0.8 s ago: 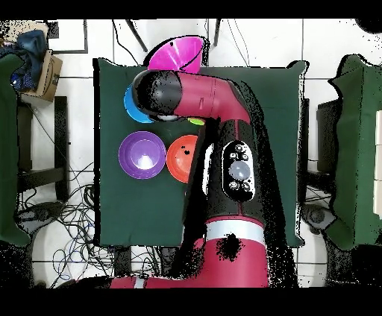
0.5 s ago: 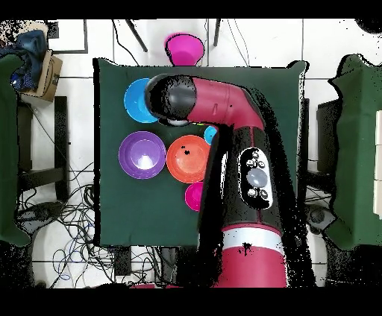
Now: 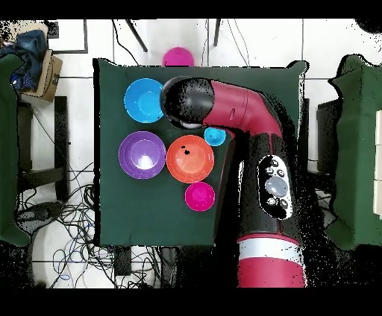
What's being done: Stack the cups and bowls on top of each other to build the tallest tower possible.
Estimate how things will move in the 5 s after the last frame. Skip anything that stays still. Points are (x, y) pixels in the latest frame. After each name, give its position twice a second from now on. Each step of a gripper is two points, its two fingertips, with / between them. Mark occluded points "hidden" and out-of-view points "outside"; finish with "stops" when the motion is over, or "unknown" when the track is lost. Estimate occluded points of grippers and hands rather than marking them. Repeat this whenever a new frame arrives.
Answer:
large pink bowl: (178, 62) (177, 76) (181, 75) stops
gripper: (182, 103)/(195, 103) (182, 105)/(195, 105) (177, 102)/(190, 101) (171, 92)/(184, 91) (177, 92)/(189, 91) (180, 97)/(191, 95) (179, 92)/(191, 91) (178, 83)/(191, 82) (166, 83)/(179, 81) (159, 85)/(172, 83) (163, 88)/(175, 86)

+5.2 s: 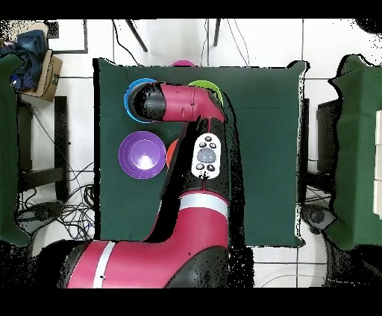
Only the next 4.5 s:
gripper: (166, 89)/(178, 88) (169, 101)/(180, 99) (169, 102)/(180, 100) (169, 100)/(180, 99) (169, 97)/(180, 96) (168, 96)/(179, 95) (165, 91)/(176, 90) (160, 91)/(171, 90) (156, 92)/(167, 91) (154, 93)/(165, 92)

